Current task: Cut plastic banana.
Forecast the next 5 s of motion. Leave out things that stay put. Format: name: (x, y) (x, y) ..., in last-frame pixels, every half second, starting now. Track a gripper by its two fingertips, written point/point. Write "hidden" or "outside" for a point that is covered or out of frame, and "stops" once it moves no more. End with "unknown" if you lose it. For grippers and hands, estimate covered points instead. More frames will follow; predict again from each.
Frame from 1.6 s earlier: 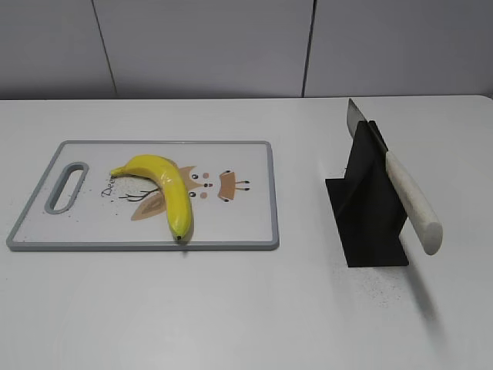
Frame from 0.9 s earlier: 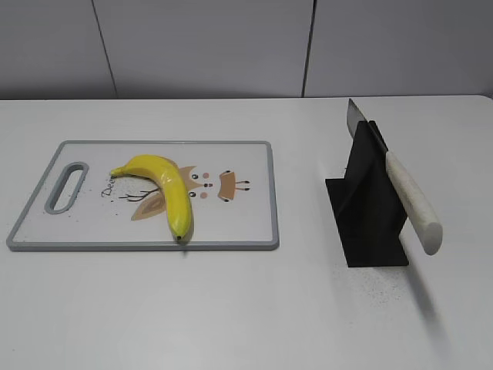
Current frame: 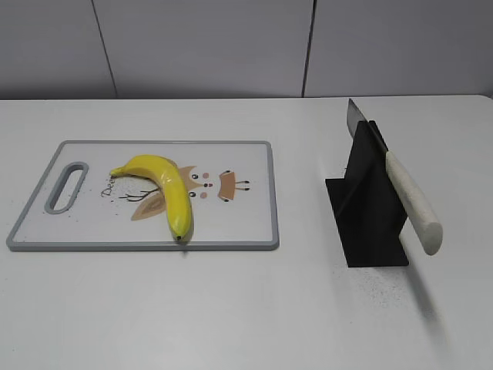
knife with white handle: (393, 175) (393, 175) (393, 175) (393, 175) (393, 175) (393, 175) (393, 175) (393, 175) (397, 171) (404, 162) (409, 144)
robot's right gripper: outside outside outside outside (480, 233)/outside (399, 223)/(454, 213) (383, 243)/(434, 234) (392, 248)/(419, 243) (407, 244)/(423, 242) (420, 225)/(437, 223) (428, 213)/(446, 211)

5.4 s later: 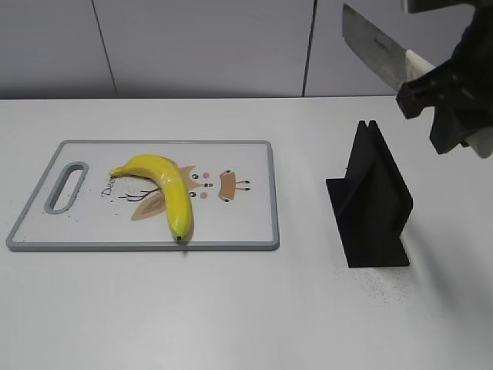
knife with white handle: (412, 77) (356, 47) (280, 70) (226, 97) (189, 105) (189, 95) (186, 107) (188, 104) (194, 126) (199, 149) (203, 166)
robot's left gripper: outside outside outside outside (47, 46)/(52, 74) (105, 95)/(100, 129) (114, 102)/(113, 128) (124, 114)/(124, 116) (129, 129)/(129, 130) (152, 187)/(152, 188) (154, 188)/(154, 189)
robot's right gripper: (437, 141)/(454, 137) (416, 106)/(428, 97) (355, 89)/(357, 78) (315, 116)/(314, 106) (268, 129)/(266, 120) (275, 111)/(274, 103) (266, 125)/(265, 117) (268, 119)/(267, 110) (267, 131)/(267, 122) (276, 178)/(275, 171) (276, 180)/(276, 173)

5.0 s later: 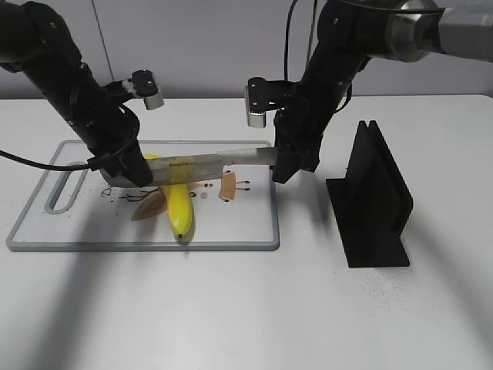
knife with white handle: (203, 166) (203, 165) (203, 157) (205, 129) (208, 102) (218, 75) (241, 10) hidden hidden (416, 74) (428, 126)
robot's left gripper: (154, 188)/(154, 189) (154, 188)/(154, 188) (151, 175)/(151, 175) (143, 136)/(143, 139) (144, 86)/(152, 119) outside/(117, 21) outside outside outside stops
robot's right gripper: (276, 180)/(276, 173) (276, 180)/(276, 173) (278, 165)/(277, 158) (279, 128)/(278, 119) (286, 111)/(285, 104) (298, 94)/(298, 86) (309, 37)/(314, 30) (346, 7)/(358, 4) (396, 54)/(411, 53) (444, 130)/(461, 130) (455, 206)/(472, 206)

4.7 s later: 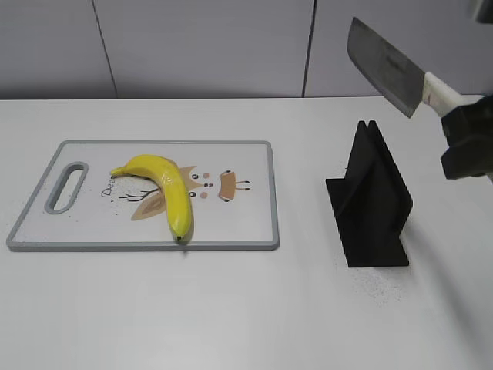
knife with white handle: (424, 100) (431, 146) (424, 159) (417, 171) (413, 180) (412, 184) (406, 197) stops
robot's right gripper: (452, 166)/(468, 166) (451, 211)/(467, 212) (441, 205)/(457, 207) (427, 228)/(443, 229) (423, 240)/(439, 242) (423, 241)/(438, 243) (398, 235)/(459, 242) (404, 124)/(466, 123) outside outside outside

